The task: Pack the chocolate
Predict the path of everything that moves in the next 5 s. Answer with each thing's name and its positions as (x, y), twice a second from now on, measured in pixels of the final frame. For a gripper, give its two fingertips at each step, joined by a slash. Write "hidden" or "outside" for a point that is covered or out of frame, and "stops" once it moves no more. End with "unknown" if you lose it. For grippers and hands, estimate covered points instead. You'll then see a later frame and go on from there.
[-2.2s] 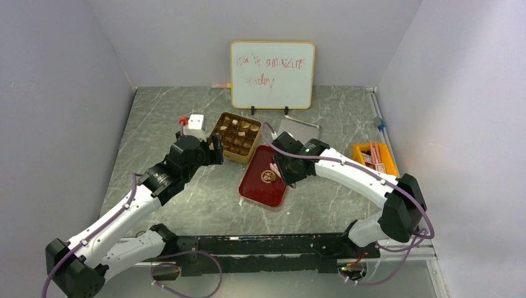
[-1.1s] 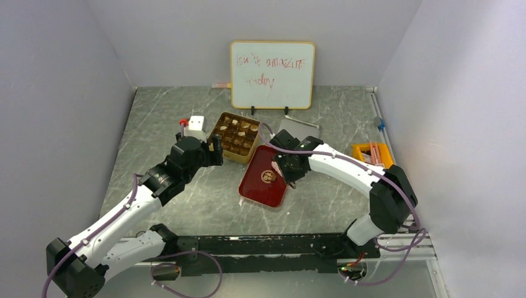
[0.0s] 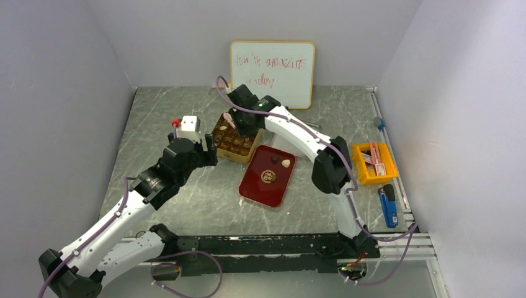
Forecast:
pink-tipped metal tongs: (238, 129) (229, 136) (228, 135) (229, 134) (231, 134) (231, 132) (257, 144) (289, 159) (302, 173) (307, 181) (310, 183)
white chocolate cube: (226, 116) (215, 125) (215, 124) (218, 123) stops
robot's left gripper: (193, 146)/(215, 147) (192, 148)/(214, 148) (191, 148)/(214, 149) (191, 148)/(214, 149) (191, 148)/(214, 149) (192, 148)/(214, 149) (192, 149)/(215, 149) (200, 150)/(221, 150) (204, 148)/(225, 149) stops
robot's right gripper: (240, 135)/(244, 133) (231, 141)/(235, 139) (231, 141)/(235, 139) (234, 142)/(237, 140) (235, 142)/(239, 140) (234, 139)/(240, 136) (243, 134)/(248, 132) (288, 157)/(293, 157) (304, 183)/(308, 184) (303, 193)/(312, 195) (297, 181)/(310, 184)

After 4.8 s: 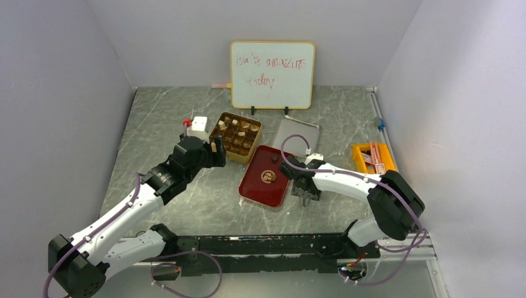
bear-print tin lid: (296, 137) (296, 137) (296, 137) (296, 137) (296, 137) (295, 136) (295, 130) (293, 123) (286, 125) (281, 132) (284, 135)
robot's left gripper: (204, 148)/(225, 150) (205, 147)/(226, 149) (207, 146)/(227, 147) (207, 146)/(228, 147) (207, 147)/(227, 148) (206, 146)/(227, 148) (209, 147)/(229, 149) (225, 141)/(245, 147) (250, 132)/(267, 141) (259, 131)/(272, 138) (271, 134)/(272, 134)
robot's right gripper: (301, 192)/(313, 195) (300, 146)/(313, 150) (314, 139)/(325, 142) (313, 140)/(323, 143) (315, 144)/(320, 146) (317, 147)/(317, 147) (319, 138)/(319, 138) (318, 130)/(318, 130) (313, 132)/(313, 132) (307, 137)/(307, 137) (309, 144)/(309, 144)

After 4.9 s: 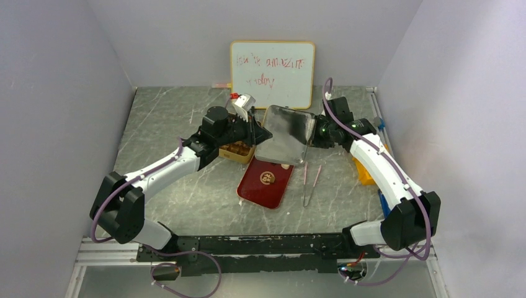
bear-print tin lid: (284, 135) (282, 135) (274, 126) (268, 128) (262, 131) (257, 132) (256, 128) (255, 125) (254, 121) (252, 117) (251, 115)
robot's left gripper: (271, 134)/(271, 134) (269, 135)/(270, 135) (261, 126)/(262, 127) (256, 130)/(257, 131) (251, 142)/(252, 143) (253, 144)/(254, 145) (258, 147)/(259, 148) (260, 149)/(261, 150) (256, 143)/(265, 153) (244, 134)/(261, 148) (214, 114)/(235, 122)
robot's right gripper: (309, 144)/(309, 144) (303, 140)/(312, 142) (304, 127)/(314, 130) (295, 115)/(302, 122) (289, 109)/(294, 118) (288, 116)/(293, 125) (281, 119)/(286, 127) (276, 133)/(277, 134) (273, 131)/(274, 133) (270, 126)/(271, 127) (267, 105)/(268, 107)

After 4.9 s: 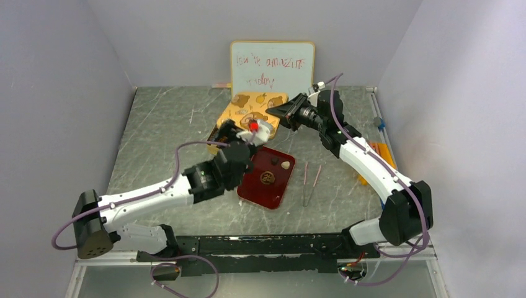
bear-print tin lid: (251, 114) (251, 116) (251, 118) (251, 120) (251, 122) (251, 124) (251, 126) (251, 128) (251, 130) stops
gold chocolate tin: (233, 137) (235, 138) (237, 138) (238, 138) (240, 138) (242, 138) (243, 138) (245, 138) (247, 138) stops
red tray: (266, 178) (268, 178) (269, 179) (270, 179) (272, 180) (273, 180) (274, 181) (276, 181) (277, 182) stops
robot's left gripper: (224, 122)/(245, 132) (192, 104)/(213, 105) (191, 112)/(209, 111) (195, 124)/(211, 121) (189, 127)/(203, 121) (196, 131)/(208, 126) (198, 138)/(209, 131) (203, 139)/(212, 133) (209, 141)/(219, 135) (213, 143)/(223, 138) (221, 137)/(231, 132)
robot's right gripper: (267, 112)/(267, 114) (264, 114)/(264, 115) (255, 119)/(256, 120) (244, 120)/(245, 121) (241, 123)/(241, 124) (241, 125)/(241, 126) (242, 128)/(243, 128) (245, 127)/(246, 128) (252, 127)/(253, 128) (256, 128)/(257, 129) (257, 131)/(260, 133)

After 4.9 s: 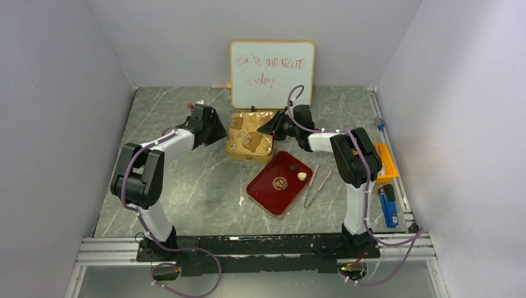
robot's right gripper: (258, 131)/(261, 133) (256, 129)/(257, 130) (262, 129)/(263, 130) (263, 126)/(263, 127) (264, 126)/(264, 127) (265, 128)/(265, 129) (265, 129)/(266, 130) (266, 132)/(268, 134) (266, 130)/(271, 135) (267, 128)/(272, 132) (267, 126)/(268, 127)

